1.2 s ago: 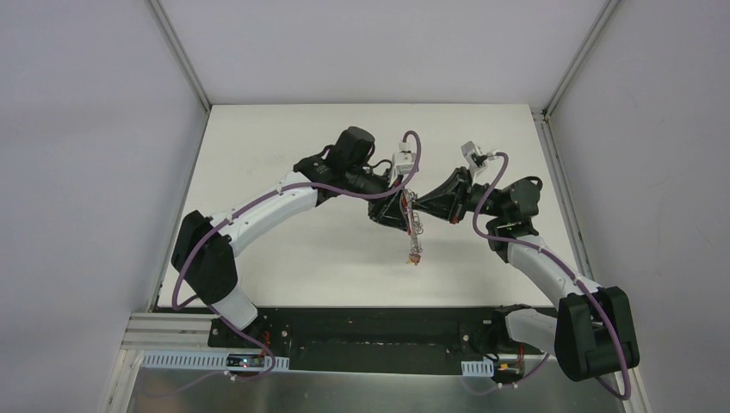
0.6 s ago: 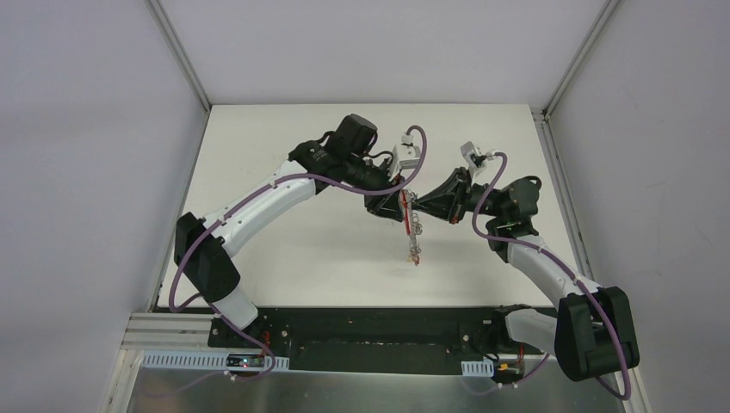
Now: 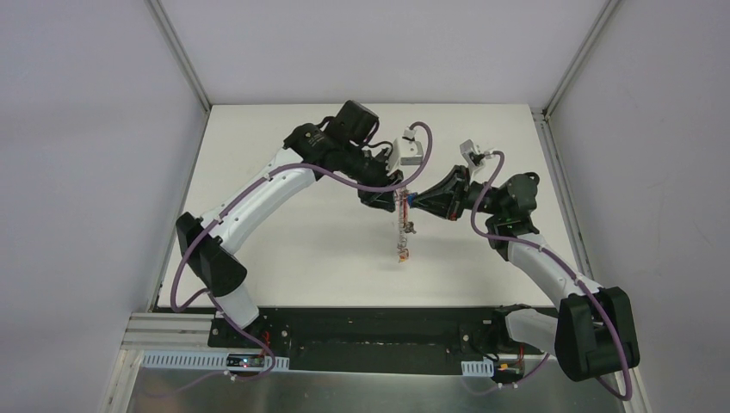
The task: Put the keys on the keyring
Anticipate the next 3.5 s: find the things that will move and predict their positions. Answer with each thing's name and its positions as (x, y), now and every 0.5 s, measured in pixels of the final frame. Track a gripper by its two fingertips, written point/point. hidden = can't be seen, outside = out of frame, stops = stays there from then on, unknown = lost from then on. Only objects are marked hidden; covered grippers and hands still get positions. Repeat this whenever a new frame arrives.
metal keyring with red handle: (403, 222) (398, 219) (401, 216) (368, 236) (355, 238) stops
key with blue tag: (409, 201) hidden hidden (375, 268) (366, 271) stops
robot's left gripper: (395, 199)/(396, 208) (394, 195)/(395, 204) (390, 207)/(393, 214) (354, 249)/(357, 254) (333, 260)/(336, 266) (317, 249)/(327, 275) (302, 208)/(317, 239) (266, 176)/(297, 200)
robot's right gripper: (411, 200)/(412, 198) (419, 198)/(421, 188) (428, 191)/(432, 182) (439, 185)/(445, 177) (445, 182)/(451, 174) (446, 183)/(452, 175) (448, 176)/(458, 165) (451, 181)/(467, 168)

